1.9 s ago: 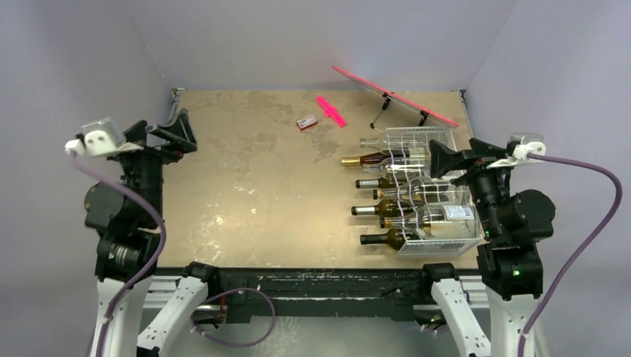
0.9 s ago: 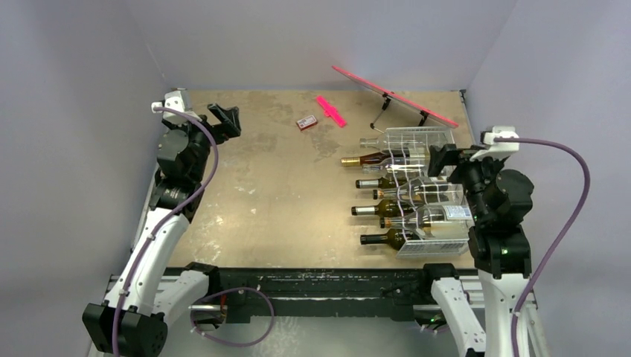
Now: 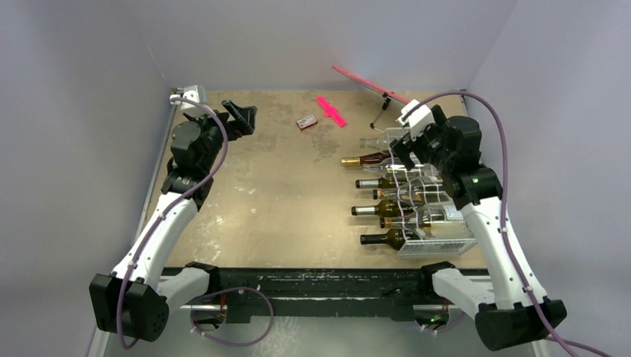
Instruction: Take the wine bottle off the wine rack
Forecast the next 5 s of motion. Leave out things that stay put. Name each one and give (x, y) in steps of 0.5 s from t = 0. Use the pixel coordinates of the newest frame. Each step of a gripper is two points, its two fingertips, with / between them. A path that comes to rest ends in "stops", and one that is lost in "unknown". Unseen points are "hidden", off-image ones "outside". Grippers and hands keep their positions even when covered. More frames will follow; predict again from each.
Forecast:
slim clear glass bottle: (410, 142) (410, 142) (410, 142) (410, 142) (408, 141) (405, 140) (384, 128) (323, 131) (295, 120) (288, 110) (286, 111)
robot's left gripper: (228, 112)/(254, 107) (237, 117)/(261, 112) (243, 118)/(268, 113) (240, 121)/(266, 116) (238, 122)/(264, 117) (238, 122)/(263, 117) (236, 124)/(262, 118) (212, 132)/(240, 121) (186, 137)/(213, 120) stops
robot's right gripper: (399, 146)/(425, 124) (377, 145)/(389, 122) (369, 144)/(377, 123) (369, 149)/(373, 129) (366, 144)/(368, 135) (364, 135)/(365, 126) (349, 110)/(355, 100) (295, 97)/(302, 90) (277, 91)/(284, 87) (276, 79)/(284, 76) (276, 84)/(285, 80)

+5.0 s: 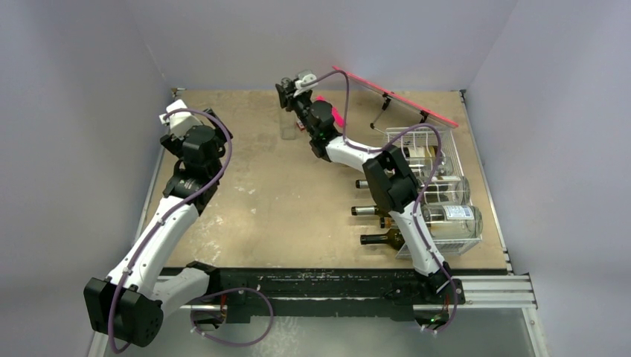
robot's left gripper: (188, 139)/(215, 122) (194, 138)/(222, 123) (191, 137)/(221, 122) (191, 136)/(220, 120) (195, 135)/(224, 120) (195, 134)/(225, 120) (198, 135)/(228, 122) stops
robot's right gripper: (276, 84)/(286, 80) (269, 88)/(294, 75) (283, 93)/(310, 75) (335, 132)/(364, 110) (362, 154)/(390, 127) (354, 179)/(365, 150) (368, 178)/(374, 156) (373, 177)/(378, 157) (371, 178)/(373, 163) (370, 173)/(371, 163) (374, 162)/(376, 153)

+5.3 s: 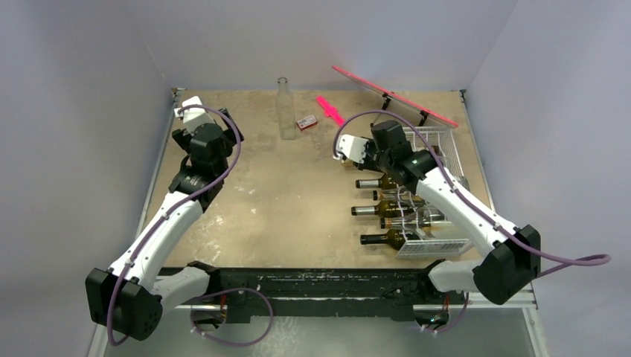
slim clear glass bottle: (405, 161) (384, 149) (363, 137) (307, 132) (290, 130) (285, 127) stops
robot's right gripper: (374, 158)/(377, 149) (365, 140)/(369, 130) (333, 123)/(337, 112) (285, 121)/(288, 113) (270, 112)/(272, 104) (266, 113)/(269, 106) (267, 113)/(269, 106) (264, 119)/(273, 95) (284, 114)/(297, 83) (340, 166)/(354, 133) (370, 193)/(379, 163)

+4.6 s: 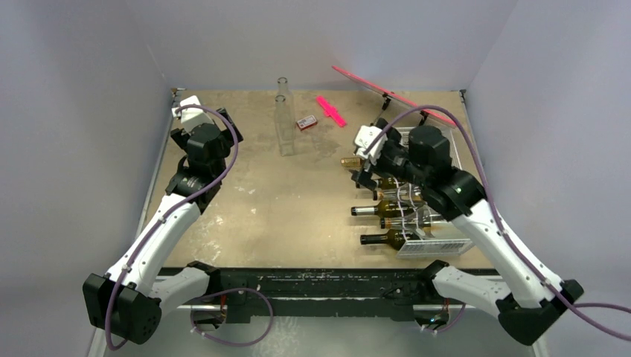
wide clear bottle with black cap: (429, 191) (429, 191) (429, 191) (429, 191) (427, 190) (423, 187) (413, 179) (396, 168) (362, 154) (329, 141) (322, 132)
robot's right gripper: (350, 168)/(365, 135) (373, 196)/(380, 168) (384, 204)/(388, 180) (384, 202)/(387, 183) (386, 200)/(387, 188) (385, 186)/(387, 176) (389, 167)/(395, 158) (380, 148)/(388, 139) (339, 133)/(346, 124) (304, 117)/(310, 110) (306, 103)/(312, 97)

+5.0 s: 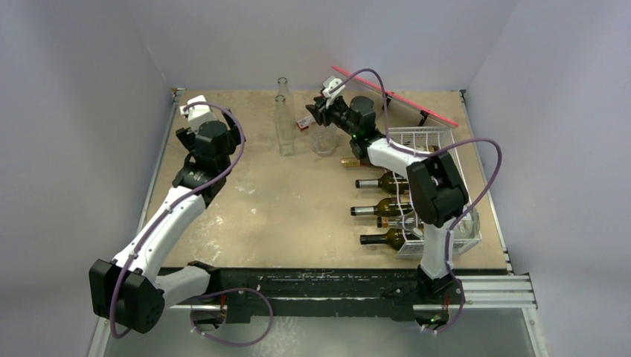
robot's right gripper: (305, 104)/(312, 98) (299, 98)/(305, 91) (295, 92)/(309, 78) (308, 87)/(331, 60) (369, 157)/(390, 120) (387, 227)/(386, 194) (389, 232)/(385, 206) (388, 234)/(384, 217) (393, 232)/(390, 219) (393, 229)/(391, 217) (390, 218)/(390, 205)

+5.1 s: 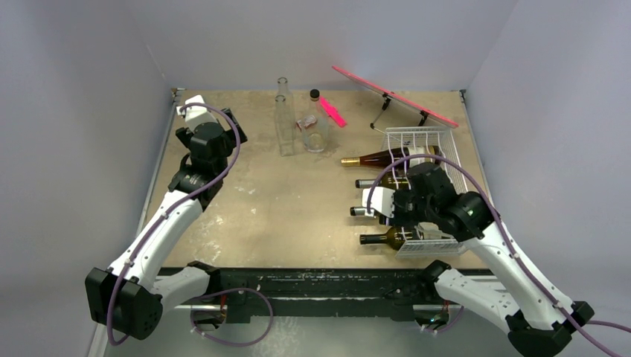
labelled clear bottle with black cap: (430, 219) (412, 201) (377, 175) (327, 157) (296, 157) (288, 156) stops
robot's right gripper: (389, 215)/(389, 202) (381, 196)/(384, 183) (347, 155)/(352, 143) (304, 133)/(309, 124) (275, 136)/(280, 128) (265, 133)/(269, 124) (262, 125)/(274, 107) (271, 121)/(284, 96) (311, 146)/(332, 117) (330, 168)/(351, 141) (351, 210)/(360, 177)

